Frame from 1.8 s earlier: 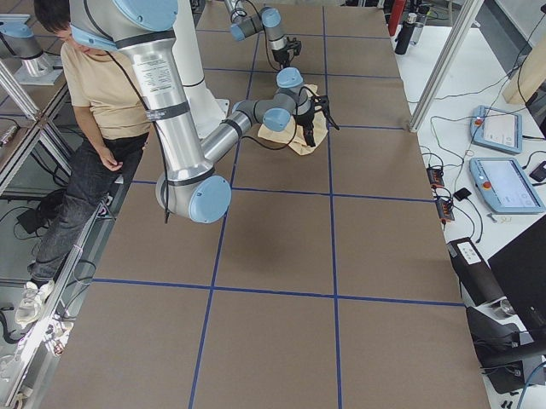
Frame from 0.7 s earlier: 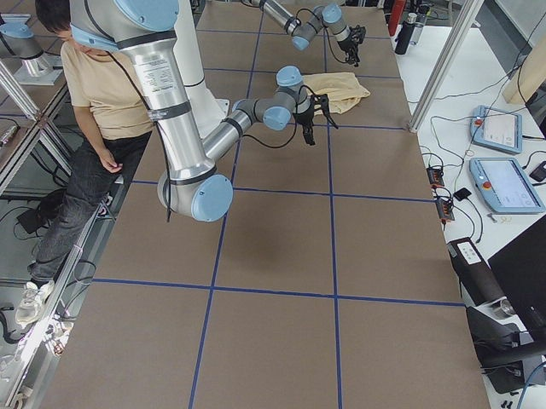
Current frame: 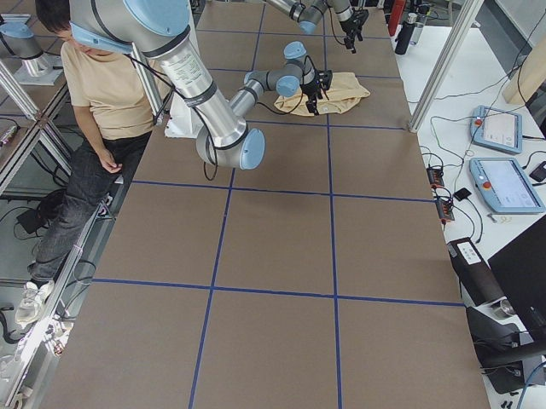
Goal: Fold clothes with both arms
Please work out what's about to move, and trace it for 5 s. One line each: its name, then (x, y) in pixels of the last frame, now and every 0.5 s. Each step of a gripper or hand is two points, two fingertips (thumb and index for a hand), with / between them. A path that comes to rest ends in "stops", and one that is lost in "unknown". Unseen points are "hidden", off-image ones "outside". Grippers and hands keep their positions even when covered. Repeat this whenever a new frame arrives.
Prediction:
pale yellow garment: (323, 94) (323, 94) (323, 94) (323, 94) (323, 94) (320, 98) (312, 107) (305, 115) (300, 120) stops
robot's right gripper: (320, 100)/(317, 115) (315, 98)/(311, 110) (312, 104)/(309, 114) (312, 107)/(309, 116) (311, 110)/(310, 114) (309, 112)/(309, 112) (301, 123)/(301, 123) (282, 134)/(282, 134) (274, 134)/(274, 135) (287, 116)/(286, 127) (301, 107)/(300, 117)

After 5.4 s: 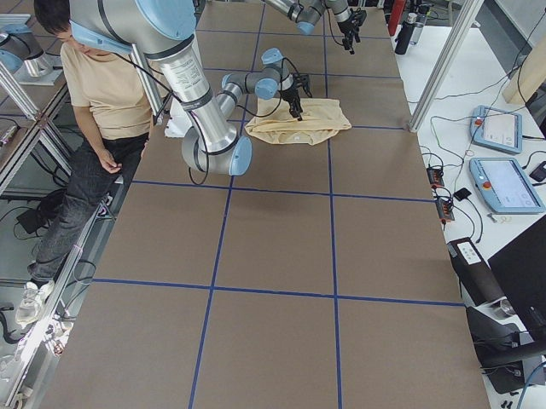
green-handled reacher tool: hidden hidden hidden hidden hidden hidden hidden hidden (73, 189) (69, 196) (64, 209)
hand on the left: (117, 165)/(121, 168) (117, 165)/(121, 168) (117, 165)/(121, 168) (117, 165)/(121, 168) (117, 165)/(121, 168) (116, 165)/(120, 168) (113, 164)/(117, 168) (106, 161)/(105, 170) (98, 157)/(94, 171) stops
hand on the right: outside outside outside outside outside outside outside outside (116, 120)/(117, 130) (111, 125)/(113, 136) (103, 135)/(106, 146)
robot's left gripper: (358, 43)/(352, 54) (358, 43)/(352, 54) (358, 44)/(352, 55) (358, 44)/(352, 55) (358, 44)/(352, 55) (357, 44)/(352, 55) (351, 49)/(347, 58) (309, 70)/(306, 74) (274, 91)/(273, 95) (265, 97)/(264, 101) (263, 99)/(262, 102)
robot's right gripper: (300, 113)/(300, 120) (299, 116)/(299, 120) (295, 118)/(295, 118) (292, 129)/(292, 129) (296, 136)/(296, 136) (302, 132)/(302, 137) (299, 119)/(300, 133) (290, 120)/(289, 136) stops

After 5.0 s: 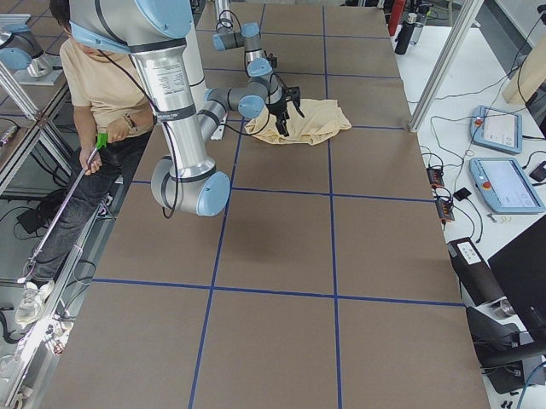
pale yellow garment: (299, 121) (299, 121) (299, 121) (299, 121) (299, 121) (299, 121) (299, 121) (299, 120) (298, 119) (293, 119) (288, 119)
green-handled reacher tool: (65, 204) (60, 225) (58, 232) (53, 231) (49, 230) (33, 224) (19, 222) (12, 227) (4, 232) stops
hand on the left: (97, 159)/(92, 171) (94, 168)/(89, 179) (90, 173)/(85, 183) (84, 169)/(79, 179) (78, 165)/(72, 174) (62, 169)/(56, 177) (46, 178)/(40, 185) (32, 199)/(24, 204) (18, 218)/(10, 221) (20, 217)/(11, 220) (22, 216)/(12, 218)
hand on the right: (105, 131)/(108, 142) (96, 150)/(99, 161) (92, 157)/(93, 169) (87, 154)/(86, 170) (83, 151)/(80, 170) (95, 156)/(93, 168) (103, 159)/(101, 167) stops
robot's left gripper: (263, 99)/(262, 102) (262, 101)/(262, 102) (262, 101)/(262, 101) (262, 100)/(262, 100) (262, 100)/(262, 100) (262, 100)/(262, 100) (262, 100)/(262, 100) (262, 100)/(262, 100) (257, 92)/(257, 92) (242, 80)/(242, 80) (257, 84)/(257, 84)
robot's right gripper: (287, 120)/(287, 136) (287, 120)/(286, 136) (279, 122)/(277, 137) (272, 129)/(269, 141) (270, 131)/(267, 141) (269, 133)/(267, 141) (269, 135)/(268, 138) (268, 135)/(268, 136) (264, 127)/(264, 127) (250, 116)/(250, 117) (268, 119)/(268, 119)

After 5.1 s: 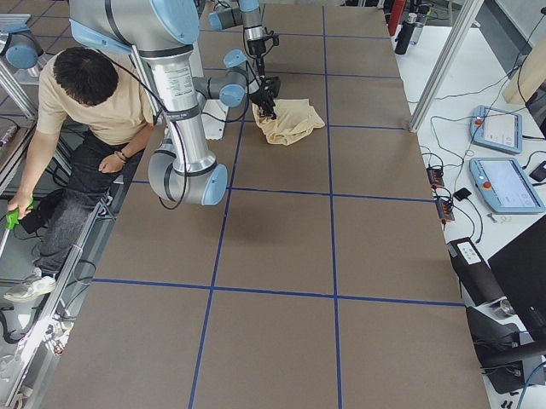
pale yellow garment: (288, 118) (291, 118) (294, 118) (297, 119) (299, 120) stops
green-handled reacher tool: (8, 230) (6, 233) (4, 235) (8, 235) (13, 235) (42, 222) (80, 206) (102, 195) (106, 190) (109, 186) (109, 183)
hand on the left: (22, 216)/(13, 217) (20, 219)/(10, 221) (17, 223)/(8, 225) (24, 217)/(15, 218) (31, 211)/(23, 212) (55, 194)/(47, 197) (83, 173)/(77, 178) (100, 162)/(94, 170) (103, 163)/(97, 172) (104, 156)/(100, 165) (100, 125)/(101, 130)
hand on the right: (102, 163)/(99, 170) (102, 163)/(99, 171) (102, 164)/(99, 171) (103, 163)/(100, 171) (104, 163)/(101, 171) (103, 164)/(102, 173) (101, 165)/(102, 175) (101, 166)/(104, 177) (105, 166)/(107, 178) (108, 167)/(111, 178) (109, 169)/(113, 180)
robot's left gripper: (262, 84)/(262, 84) (286, 80)/(286, 80) (297, 85)/(297, 85) (302, 90)/(302, 90) (307, 80)/(308, 85) (311, 70)/(308, 78) (311, 70)/(309, 78) (311, 70)/(309, 78) (310, 70)/(308, 78) (310, 69)/(308, 77) (307, 65)/(304, 72)
robot's right gripper: (273, 119)/(273, 119) (289, 117)/(289, 118) (303, 119)/(303, 119) (312, 122)/(312, 122) (315, 105)/(313, 117) (297, 101)/(296, 115) (291, 112)/(291, 118) (304, 116)/(304, 116) (324, 120)/(324, 120) (336, 119)/(336, 123) (341, 112)/(341, 124)

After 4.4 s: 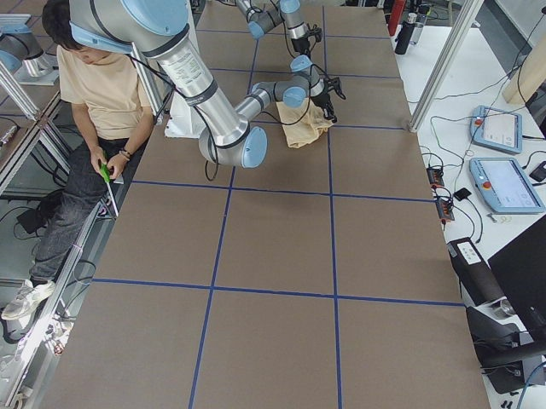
hand on the left: (105, 164)/(100, 173) (101, 132)/(101, 138) (96, 101)/(102, 103) (93, 100)/(99, 103) (92, 97)/(98, 102) (90, 95)/(97, 101) (88, 92)/(98, 100) (85, 90)/(98, 99) (87, 87)/(98, 99) (90, 85)/(100, 98) (94, 87)/(104, 95)
hand on the right: (108, 166)/(110, 178) (109, 168)/(112, 180) (110, 169)/(114, 180) (99, 98)/(94, 113) (99, 85)/(93, 100) (101, 82)/(95, 95) (103, 83)/(95, 95) (105, 85)/(95, 95) (107, 88)/(94, 95) stops
robot's left gripper: (310, 69)/(308, 77) (308, 67)/(306, 75) (306, 46)/(302, 55) (316, 7)/(309, 18) outside outside outside outside outside stops
robot's right gripper: (334, 121)/(334, 122) (340, 114)/(341, 124) (335, 118)/(337, 133) (324, 151)/(331, 168) (299, 220)/(306, 244) (259, 276)/(261, 306) (274, 271)/(276, 301) (273, 252)/(275, 281) (269, 253)/(270, 282) stops

